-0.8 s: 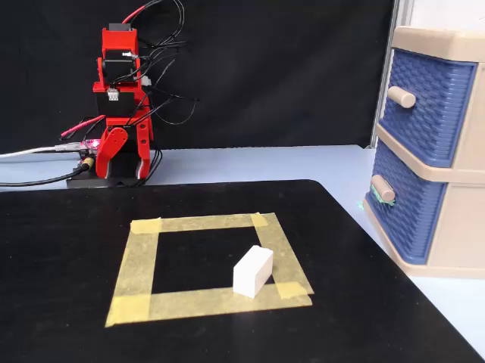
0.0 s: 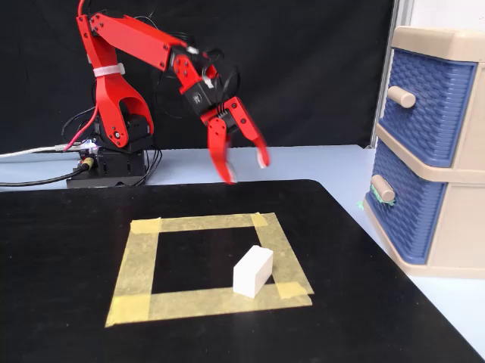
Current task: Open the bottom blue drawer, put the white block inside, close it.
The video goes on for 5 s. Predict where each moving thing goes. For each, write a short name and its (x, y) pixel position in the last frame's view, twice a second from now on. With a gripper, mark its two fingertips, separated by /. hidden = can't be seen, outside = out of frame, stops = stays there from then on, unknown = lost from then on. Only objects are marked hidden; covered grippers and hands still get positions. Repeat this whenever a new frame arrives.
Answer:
white block: (253, 271) (253, 271) (253, 271) (253, 271) (253, 271) (253, 271) (253, 271) (249, 270) (242, 268) (231, 152) (322, 110)
blue drawer with green-marked handle: (453, 197) (453, 197) (453, 197) (436, 196) (417, 195) (393, 194) (369, 193) (364, 193) stops
red robot gripper: (232, 183)/(265, 166) (318, 217)/(334, 183) (360, 209)/(375, 172) (352, 205)/(365, 176) (335, 202)/(349, 181) (284, 202)/(311, 189) (234, 203)/(274, 197) (222, 257)/(267, 258) (221, 272)/(261, 276) (214, 172)/(251, 165) (311, 128)/(339, 113)

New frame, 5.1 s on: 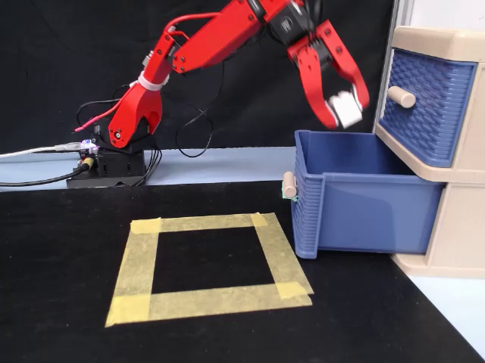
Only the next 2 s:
blue drawer with green-marked handle: (364, 193) (364, 193) (420, 195) (453, 197) (453, 197)
red robot gripper: (335, 126)/(361, 110) (289, 100)/(330, 80) (331, 171)/(372, 151) (280, 178)/(322, 165) (164, 123)/(209, 123)

